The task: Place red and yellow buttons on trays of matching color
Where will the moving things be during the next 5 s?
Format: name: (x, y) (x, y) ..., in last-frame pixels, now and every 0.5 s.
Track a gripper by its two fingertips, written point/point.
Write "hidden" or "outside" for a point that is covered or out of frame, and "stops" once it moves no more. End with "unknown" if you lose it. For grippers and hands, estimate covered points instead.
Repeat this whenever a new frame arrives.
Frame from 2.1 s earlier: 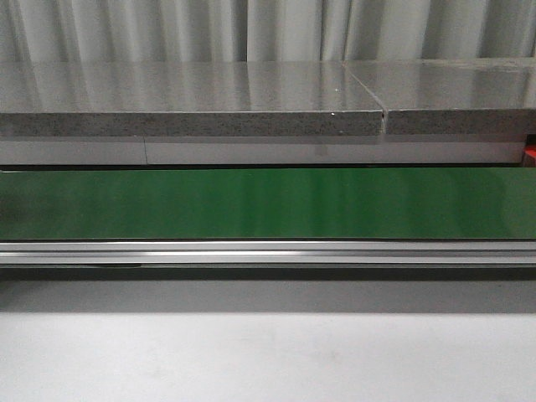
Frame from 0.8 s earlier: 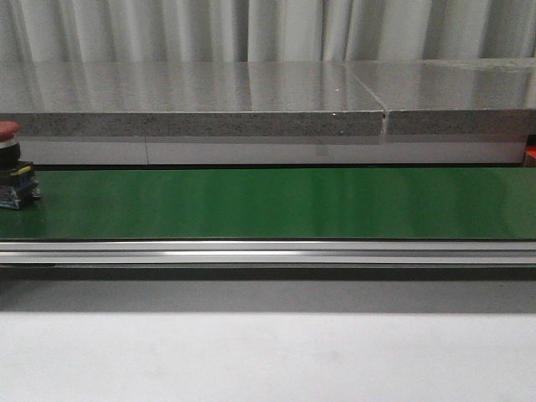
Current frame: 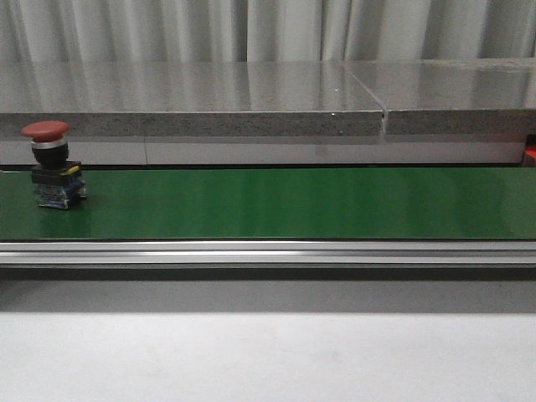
red mushroom push button: (54, 166) (85, 165) (117, 165) (148, 164) (178, 164) (206, 164) (238, 164) (270, 163) (302, 163) (334, 163) (366, 163)

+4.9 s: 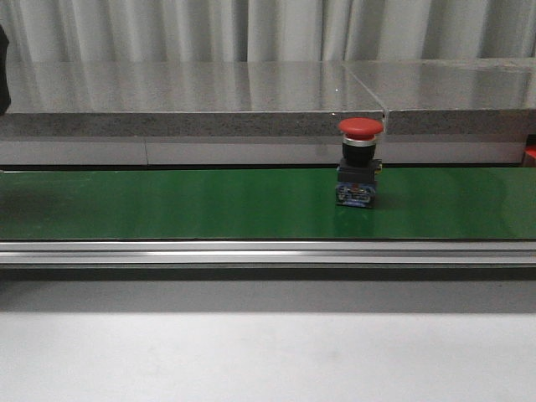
red mushroom push button: (359, 163) (391, 163) (424, 163) (455, 162) (486, 162) (517, 162) hidden hidden hidden hidden hidden
yellow mushroom push button: hidden hidden (14, 167) (30, 167) (59, 167) (90, 166) (120, 166) (150, 166) (179, 166) (210, 166) (241, 165)

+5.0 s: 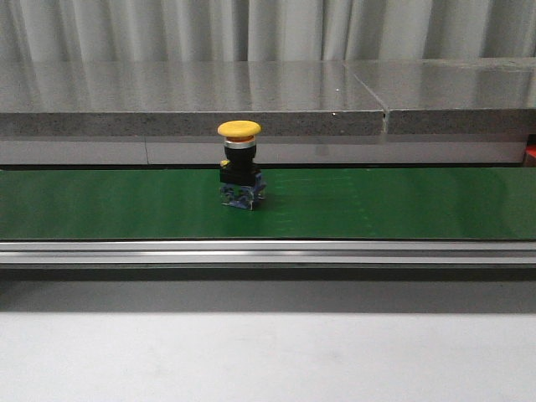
yellow mushroom push button: (241, 165) (271, 165) (301, 165) (331, 164) (361, 164) (393, 164) (427, 164) (458, 163) (492, 153) (529, 111) hidden
right gripper: outside outside outside outside outside (528, 129)/(534, 134) (490, 137)/(533, 138) (463, 149)/(515, 148) (468, 148)/(502, 146) (505, 103)/(533, 106) outside

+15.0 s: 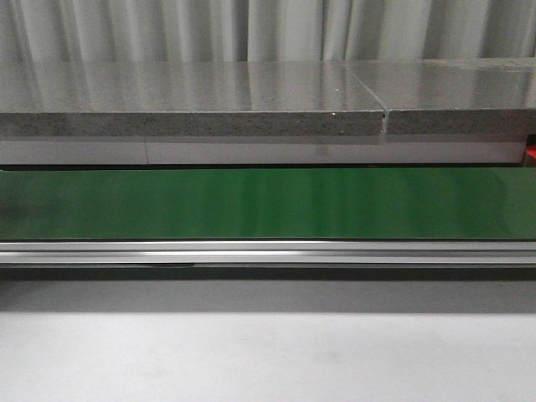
red mushroom push button: hidden hidden hidden (9, 168) (33, 167) (64, 167) (97, 166) (132, 166) (165, 166) (193, 166) (223, 166)

